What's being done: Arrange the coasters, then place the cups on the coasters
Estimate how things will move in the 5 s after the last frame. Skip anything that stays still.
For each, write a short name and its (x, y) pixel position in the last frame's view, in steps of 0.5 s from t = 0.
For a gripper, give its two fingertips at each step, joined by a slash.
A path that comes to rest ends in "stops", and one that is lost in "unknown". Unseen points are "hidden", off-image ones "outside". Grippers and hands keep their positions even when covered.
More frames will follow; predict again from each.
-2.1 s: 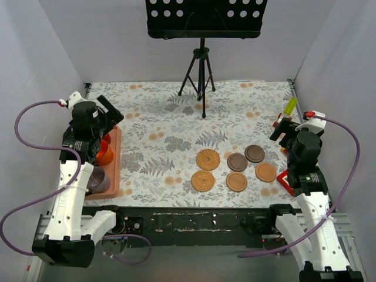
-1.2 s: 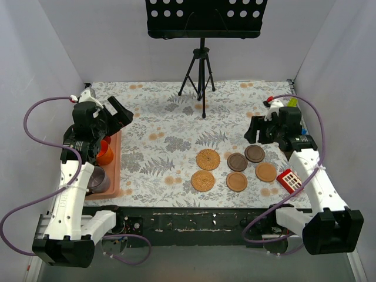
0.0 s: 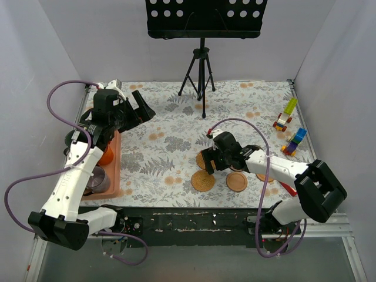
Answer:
woven rattan coaster: (208, 159) (208, 159) (208, 159) (213, 152) (221, 142) (227, 134) (229, 132) stops
robot's left gripper: (136, 122)/(155, 112) (132, 126)/(151, 117) (132, 125)/(152, 117) (132, 124)/(152, 116) (131, 122)/(151, 113) (130, 120)/(150, 111) (130, 120)/(150, 111) (130, 120)/(150, 111) (131, 125)/(151, 116) (134, 127)/(154, 119) (135, 129)/(155, 121)
robot's right gripper: (207, 169)/(222, 162) (198, 167)/(213, 159) (202, 163)/(213, 158) (208, 154)/(220, 151) (216, 142)/(228, 140) (223, 134)/(235, 133) (224, 133)/(237, 131) (218, 123)/(233, 118) (194, 161)/(208, 150) (192, 181)/(204, 168) (195, 188)/(206, 176)

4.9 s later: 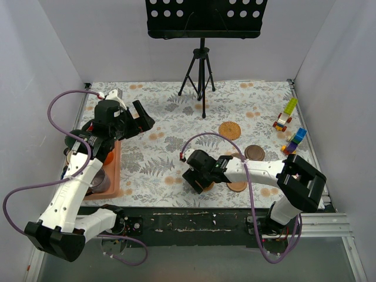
woven rattan coaster: (203, 180) (201, 179) (207, 166) (218, 153) (225, 150) (230, 150) (231, 150) stops
dark brown wooden coaster: (237, 162) (237, 162) (237, 162) (237, 163) (240, 164) (243, 165) stops
robot's right gripper: (195, 188)/(206, 177) (195, 186)/(206, 174) (199, 171)/(212, 163) (208, 156)/(222, 150) (215, 153)/(229, 149) (220, 153)/(234, 150) (222, 152)/(236, 149) (222, 152)/(236, 149) (223, 152)/(238, 149) (219, 148)/(236, 143) (233, 151)/(252, 151)

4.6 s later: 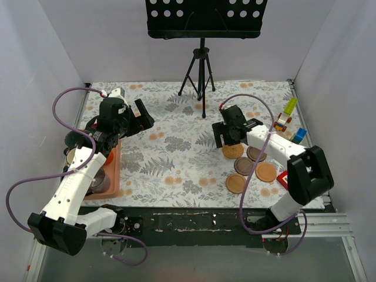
dark brown wooden coaster: (244, 166) (244, 166) (244, 166) (244, 166) (244, 166) (242, 166) (237, 167) (228, 168) (215, 168) (210, 169) (210, 169)
robot's right gripper: (220, 144)/(237, 140) (237, 159)/(255, 159) (245, 161)/(257, 163) (247, 162)/(256, 164) (250, 163)/(254, 163) (248, 163)/(250, 163) (244, 163)/(246, 163) (236, 165)/(237, 165) (219, 163)/(222, 162) (203, 168)/(215, 162) (202, 176)/(209, 170)

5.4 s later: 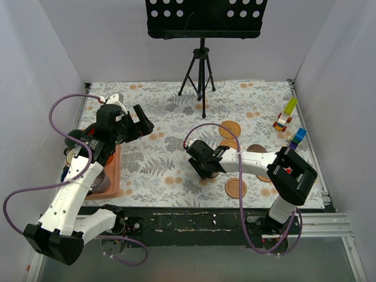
dark brown wooden coaster: (210, 169) (209, 165) (209, 158) (208, 151) (209, 148) (211, 145) (213, 142) stops
robot's right gripper: (202, 174)/(208, 169) (203, 173)/(208, 169) (201, 163)/(206, 159) (200, 153)/(205, 150) (201, 147)/(206, 143) (204, 145)/(209, 142) (204, 144)/(209, 141) (205, 143)/(210, 140) (205, 143)/(210, 140) (207, 143)/(214, 139) (208, 137)/(219, 132)

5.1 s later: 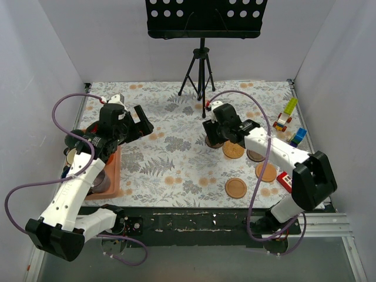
light brown wooden coaster: (236, 188) (236, 188) (236, 188) (236, 188) (236, 186) (236, 180) (236, 173) (236, 168) stops
robot's left gripper: (133, 134)/(153, 126) (134, 139)/(154, 131) stops
robot's right gripper: (209, 140)/(221, 135) (223, 179)/(236, 176) (226, 192)/(241, 191) (228, 194)/(245, 193) (228, 195)/(245, 195) (228, 186)/(243, 188) (229, 180)/(243, 181) (229, 176)/(244, 177) (229, 173)/(243, 174) (229, 173)/(246, 173) (233, 151)/(251, 153)

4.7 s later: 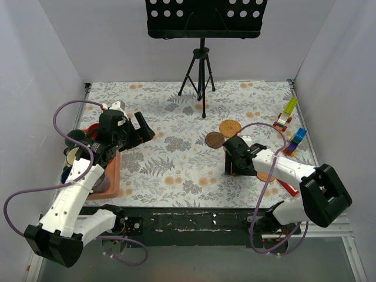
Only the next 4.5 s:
light brown wooden coaster: (266, 172) (266, 172) (266, 172) (266, 172) (266, 172) (265, 174) (261, 178) (261, 179) (258, 181) (253, 187)
robot's right gripper: (231, 173)/(248, 173) (240, 147)/(257, 150) (252, 152)/(269, 156) (252, 161)/(267, 167) (256, 171)/(264, 174) (254, 173)/(261, 176) (251, 179)/(259, 182) (249, 176)/(257, 178) (245, 180)/(251, 181) (239, 183)/(245, 183)

